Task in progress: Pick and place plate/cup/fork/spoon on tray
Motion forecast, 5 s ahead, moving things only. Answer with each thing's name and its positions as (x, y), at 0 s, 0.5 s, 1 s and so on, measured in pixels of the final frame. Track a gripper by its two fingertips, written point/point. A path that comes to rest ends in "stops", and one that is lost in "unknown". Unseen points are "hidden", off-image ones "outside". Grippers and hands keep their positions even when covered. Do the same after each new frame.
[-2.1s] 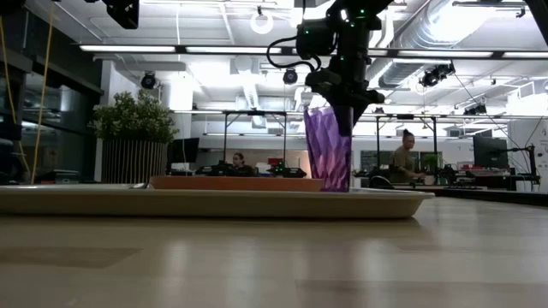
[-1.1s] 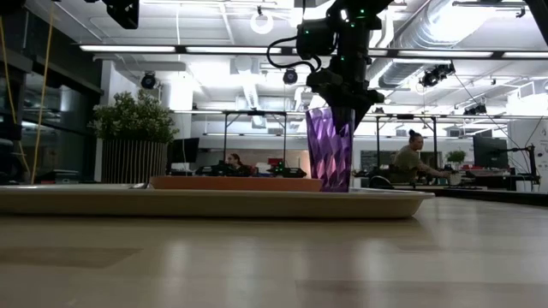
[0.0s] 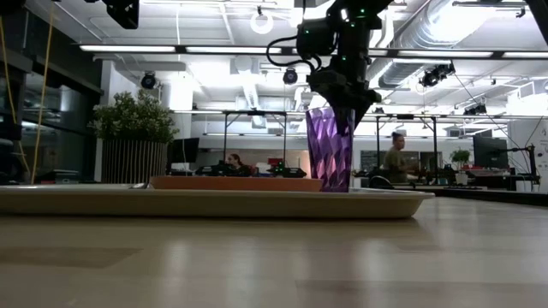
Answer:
robot's left gripper: outside outside outside outside outside (181, 9)/(180, 3) (190, 34)/(190, 29) (167, 31)/(165, 26) (152, 68)/(150, 63) (144, 86)/(140, 82) (147, 82)/(147, 82)
robot's right gripper: (340, 134)/(349, 135) (340, 116)/(349, 119) (349, 83)/(356, 87) (402, 81)/(407, 85) (400, 17)/(394, 32) (410, 34)/(403, 48) (417, 52)/(410, 64) stops

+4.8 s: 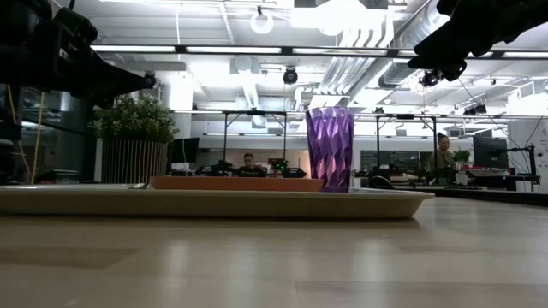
robot's right gripper: (414, 53)/(408, 65) (429, 67)/(428, 70) (431, 52)/(430, 52) (425, 67)/(425, 67) (431, 65)/(431, 65) (441, 67)/(441, 67) stops

